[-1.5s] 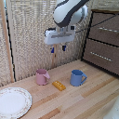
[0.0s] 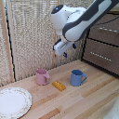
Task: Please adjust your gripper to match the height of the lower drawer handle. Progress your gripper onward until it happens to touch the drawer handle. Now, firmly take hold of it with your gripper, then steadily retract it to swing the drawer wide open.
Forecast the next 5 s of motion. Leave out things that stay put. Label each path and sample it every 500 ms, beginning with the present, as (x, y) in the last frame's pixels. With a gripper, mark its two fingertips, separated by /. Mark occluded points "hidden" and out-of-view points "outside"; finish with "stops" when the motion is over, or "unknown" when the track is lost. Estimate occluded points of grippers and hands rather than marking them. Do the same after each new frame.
brown fabric drawer with metal handle: (103, 57) (103, 57) (103, 57) (103, 57) (103, 57) (103, 57) (103, 57) (103, 57) (103, 58) (102, 58) (99, 60)
gripper: (74, 48)/(66, 55) (78, 48)/(72, 56) (84, 47)/(78, 56) (90, 47)/(85, 56) (96, 49)/(92, 58) (100, 50)/(96, 59) (103, 53)/(99, 61) (103, 56)/(101, 60) (102, 57)/(101, 58) (100, 57)/(99, 58) (94, 59)/(94, 60)

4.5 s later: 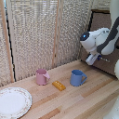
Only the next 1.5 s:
brown fabric drawer with metal handle: (102, 58) (99, 60) (96, 62) (96, 62)
gripper: (100, 57)/(99, 58) (94, 59)/(94, 60) (90, 61)/(89, 62) (90, 53)/(86, 60)

